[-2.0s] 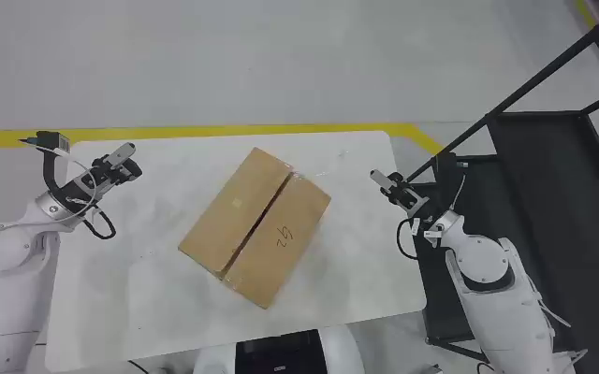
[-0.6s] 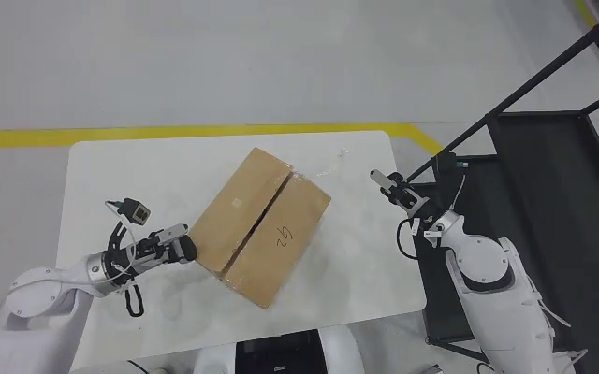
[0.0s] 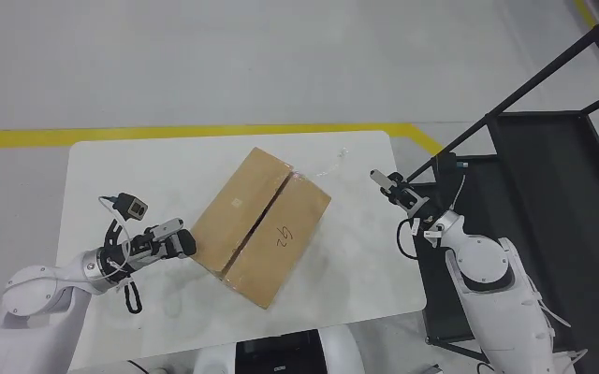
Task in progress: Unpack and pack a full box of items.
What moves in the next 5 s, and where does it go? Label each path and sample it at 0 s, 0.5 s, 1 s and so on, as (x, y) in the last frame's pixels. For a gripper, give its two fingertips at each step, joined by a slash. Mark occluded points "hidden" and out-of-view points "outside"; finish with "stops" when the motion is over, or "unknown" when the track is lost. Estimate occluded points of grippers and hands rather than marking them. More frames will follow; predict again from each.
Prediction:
brown cardboard box: (256, 227) (256, 227) (256, 227) (254, 225) (250, 219) (252, 220) (252, 220) (249, 217) (249, 217) (248, 214) (244, 209)
robot's left gripper: (198, 239)/(178, 222) (205, 273)/(183, 253) (217, 282)/(193, 260) (220, 263)/(189, 245) (185, 230)/(120, 218) (190, 226)/(144, 203) (179, 224)/(121, 206) (160, 259)/(104, 242) (176, 240)/(134, 222) (164, 214)/(163, 213) (159, 196)/(159, 196)

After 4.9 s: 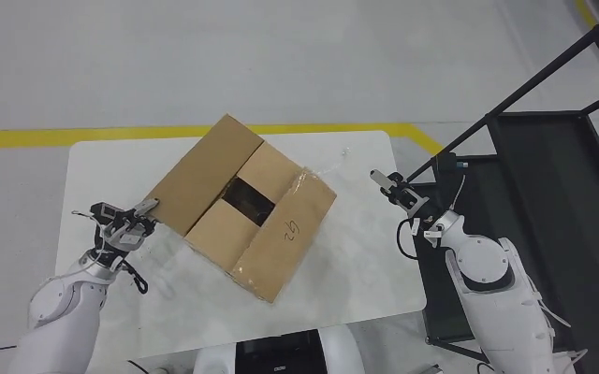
brown cardboard box: (247, 209) (233, 205) (228, 202) (227, 201) (227, 201) (227, 201) (227, 201) (227, 201) (227, 202) (226, 202) (220, 210)
robot's left gripper: (157, 198)/(157, 197) (145, 190)/(144, 189) (132, 193)/(67, 172) (146, 243)/(67, 226) (201, 238)/(161, 217) (164, 247)/(98, 234) (139, 250)/(58, 242) stops
robot's right gripper: (371, 173)/(385, 180) (371, 173)/(385, 180) (371, 173)/(385, 180) (371, 173)/(385, 180) (371, 173)/(385, 180) (363, 169)/(378, 175) (317, 176)/(335, 163) (304, 185)/(324, 172) (307, 229)/(323, 207) (297, 201)/(321, 182) (298, 236)/(315, 215)

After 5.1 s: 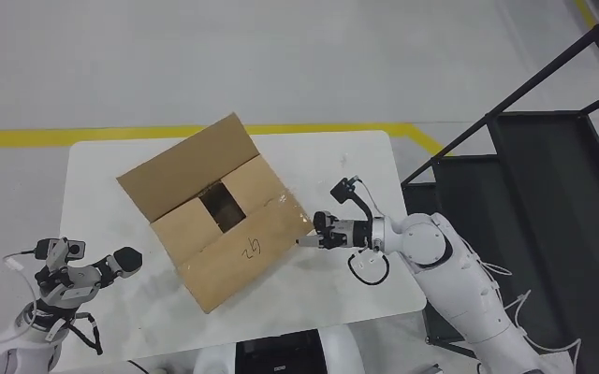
brown cardboard box: (218, 212) (211, 220) (210, 222) (210, 222) (231, 214) (242, 213) (253, 211) (257, 210) (257, 210) (256, 207) (252, 198)
robot's left gripper: (139, 250)/(58, 242) (139, 250)/(58, 242) (115, 248)/(26, 245) (130, 249)/(77, 234) (163, 220)/(116, 198) (189, 201)/(145, 175) (161, 219)/(102, 202) (149, 235)/(87, 222) (165, 236)/(111, 216) (160, 238)/(105, 220) (159, 239)/(103, 220)
robot's right gripper: (297, 244)/(314, 222) (281, 282)/(299, 253) (287, 261)/(305, 238) (288, 257)/(307, 236) (303, 223)/(324, 209) (322, 208)/(342, 200) (334, 223)/(345, 211) (326, 283)/(340, 264) (315, 248)/(329, 234) (305, 251)/(316, 237) (307, 241)/(309, 239)

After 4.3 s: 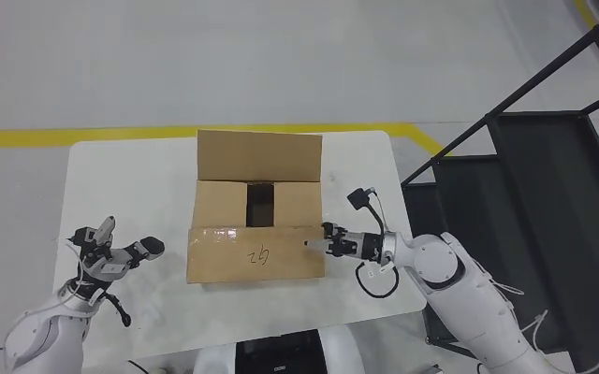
brown cardboard box: (257, 210) (253, 201) (249, 192) (245, 180) (246, 179) (247, 184) (247, 190) (247, 196) stops
robot's left gripper: (162, 238)/(107, 219) (159, 238)/(104, 220) (160, 238)/(104, 219) (158, 239)/(103, 220) (160, 240)/(104, 221) (158, 240)/(101, 223) (157, 242)/(98, 226) (156, 245)/(95, 230) (152, 247)/(89, 233) (152, 248)/(88, 235) (148, 251)/(83, 238)
robot's right gripper: (306, 245)/(320, 233) (303, 247)/(312, 239) (305, 224)/(305, 224) (294, 201)/(294, 201) (292, 203)/(299, 197) (307, 254)/(312, 225) (304, 292)/(311, 254) (296, 288)/(311, 257) (296, 275)/(311, 247) (288, 313)/(300, 276) (280, 293)/(303, 265)

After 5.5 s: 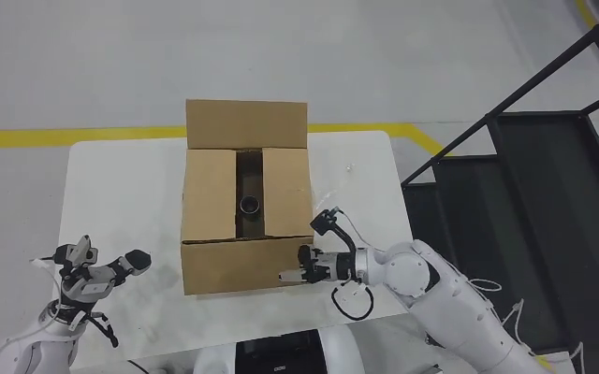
brown cardboard box: (247, 198) (247, 198) (247, 198) (247, 198) (247, 198) (247, 198) (246, 196) (244, 196) (237, 196) (229, 195) (229, 195)
robot's left gripper: (147, 251)/(81, 239) (154, 253)/(83, 238) (147, 260)/(70, 236) (147, 259)/(69, 235) (152, 245)/(110, 227) (154, 224)/(121, 205) (148, 234)/(106, 219) (148, 242)/(102, 228) (144, 243)/(93, 230) (133, 233)/(77, 221) (134, 208)/(90, 194)
robot's right gripper: (280, 279)/(301, 256) (285, 228)/(306, 224) (250, 222)/(278, 227) (250, 222)/(278, 227) (241, 200)/(270, 208) (200, 209)/(239, 212) (196, 208)/(236, 211) (204, 206)/(242, 213) (184, 199)/(218, 211) (148, 187)/(182, 197) (127, 189)/(165, 199)

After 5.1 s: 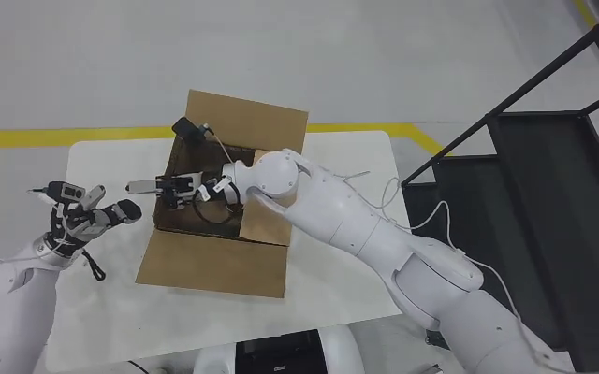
brown cardboard box: (229, 195) (239, 198) (244, 200) (244, 200) (244, 200) (244, 200) (247, 200) stops
robot's left gripper: (139, 204)/(97, 188) (175, 222)/(138, 201) (155, 214)/(102, 195) (97, 212)/outside (140, 203)/(73, 180) (169, 218)/(122, 193) (189, 219)/(155, 192) (168, 210)/(120, 190) (192, 212)/(147, 199) (249, 198)/(241, 193) (250, 191)/(250, 183)
robot's right gripper: (127, 187)/(165, 197) (133, 185)/(170, 195) (128, 199)/(167, 207) (115, 234)/(163, 234) (129, 230)/(173, 231) (164, 181)/(199, 194) (219, 180)/(243, 196) (220, 186)/(242, 197) (245, 180)/(264, 197) (285, 175)/(296, 198) (325, 190)/(319, 219)

